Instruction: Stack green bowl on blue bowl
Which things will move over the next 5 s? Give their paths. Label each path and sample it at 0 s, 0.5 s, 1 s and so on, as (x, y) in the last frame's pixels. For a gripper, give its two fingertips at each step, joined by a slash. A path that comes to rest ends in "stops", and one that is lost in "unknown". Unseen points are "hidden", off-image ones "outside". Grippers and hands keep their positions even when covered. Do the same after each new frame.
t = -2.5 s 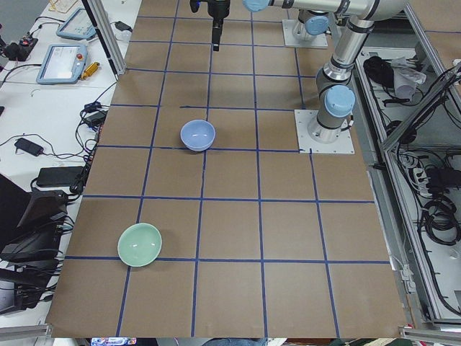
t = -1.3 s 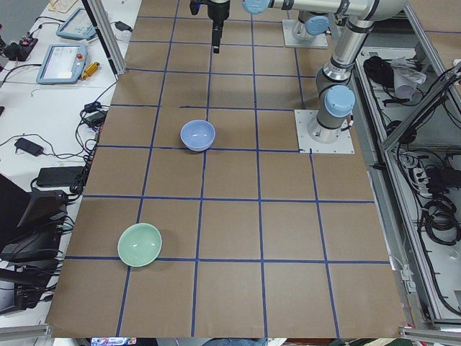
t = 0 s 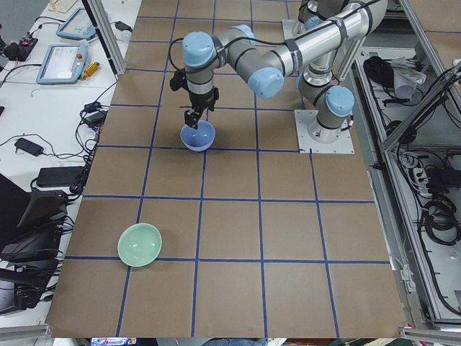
robot gripper: (193, 129)/(209, 113) (174, 182)/(200, 166) (164, 207)/(194, 194) (156, 228)/(189, 218) (151, 243)/(184, 236) (150, 245)/(182, 240) (149, 248)/(180, 243) (152, 247)/(176, 244) (156, 246)/(172, 244) (161, 246)/(168, 244) (163, 245)/(166, 244)

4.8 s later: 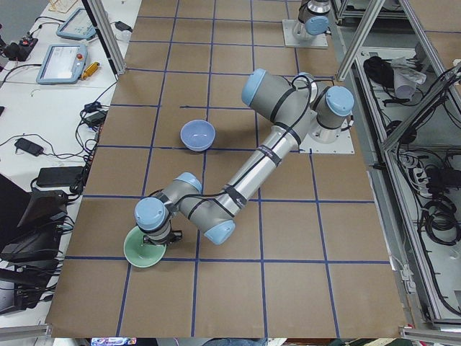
green bowl: (145, 246) (145, 245) (144, 245) (143, 243) (148, 213) (156, 167) (169, 133) (191, 120) (196, 124) (197, 128) (197, 132)
robot gripper: (164, 245)/(166, 244) (163, 245)/(166, 244) (163, 245)/(166, 244) (162, 243)/(165, 243) (167, 213)/(170, 213) (174, 167)/(177, 166) (187, 134)/(190, 134) (208, 123)/(211, 123) (212, 124)/(218, 125) (208, 124)/(221, 125) (205, 124)/(225, 125)

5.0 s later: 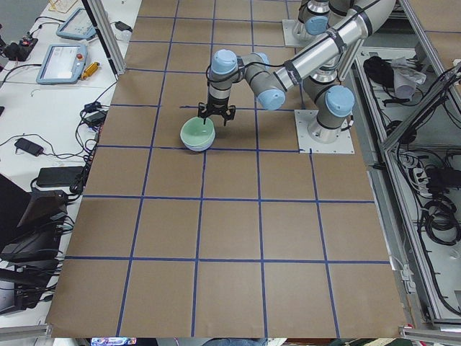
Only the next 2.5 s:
robot gripper: (205, 124)/(225, 125) (205, 106)/(224, 102) (206, 87)/(223, 79) (208, 71)/(223, 59) (218, 63)/(226, 52) (229, 54)/(229, 44)

